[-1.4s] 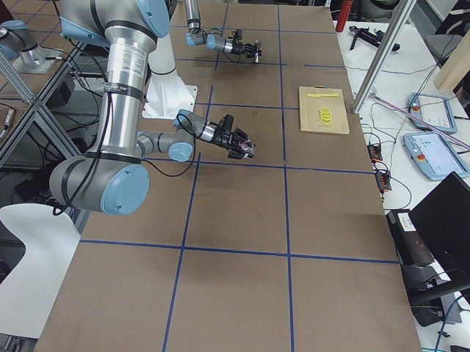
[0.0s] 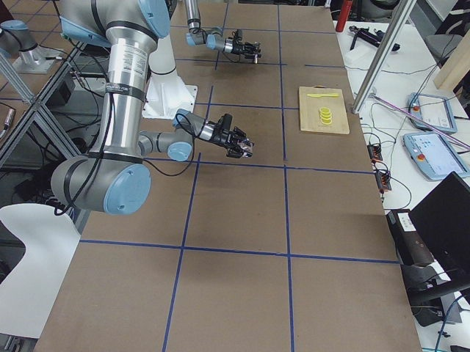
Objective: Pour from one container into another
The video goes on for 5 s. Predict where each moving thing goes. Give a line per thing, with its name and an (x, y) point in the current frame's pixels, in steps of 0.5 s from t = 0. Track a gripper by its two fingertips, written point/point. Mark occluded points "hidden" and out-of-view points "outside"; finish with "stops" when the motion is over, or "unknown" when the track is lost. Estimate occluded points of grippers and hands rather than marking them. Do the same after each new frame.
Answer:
small clear glass cup: (247, 148) (245, 149) (243, 151) (241, 152) (239, 157) (237, 161) (236, 163) stops
robot's left gripper: (261, 53)/(261, 58) (259, 52)/(260, 60) (255, 47)/(255, 55) (250, 48)/(248, 56) (243, 44)/(240, 51) (242, 41)/(237, 48) (242, 38)/(238, 45) stops
robot's right gripper: (254, 147)/(252, 156) (254, 147)/(252, 155) (252, 148)/(250, 156) (249, 150)/(247, 159) (249, 155)/(247, 163) (246, 159)/(244, 168) (243, 161)/(242, 169) (242, 162)/(241, 170) (242, 160)/(240, 172) (241, 155)/(239, 171) (239, 156)/(237, 172)

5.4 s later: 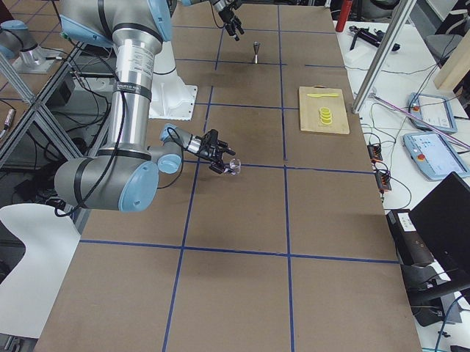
robot's left gripper: (244, 36)/(239, 43) (244, 36)/(239, 42) (244, 36)/(239, 41) (245, 34)/(240, 40) (248, 26)/(243, 33) (249, 21)/(242, 28) (259, 14)/(252, 22) (275, 3)/(267, 10) outside outside outside
robot's right gripper: (236, 155)/(234, 171) (225, 159)/(223, 175) (213, 149)/(210, 164) (212, 137)/(208, 152) (214, 132)/(210, 149) (216, 137)/(216, 154) (219, 145)/(221, 164) (230, 171)/(235, 192) (236, 207)/(241, 233) (250, 204)/(252, 231) (249, 212)/(250, 240)

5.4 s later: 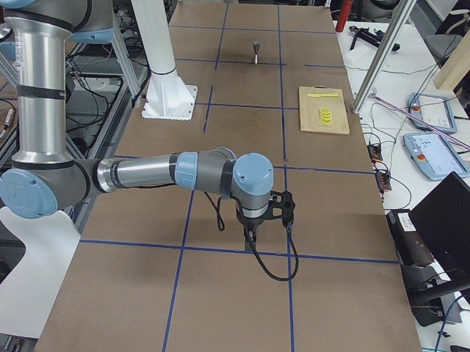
robot's right gripper: (250, 216)/(250, 245) (252, 219)/(252, 247) (267, 232)/(266, 260) (268, 225)/(267, 252) (262, 218)/(261, 244) stops

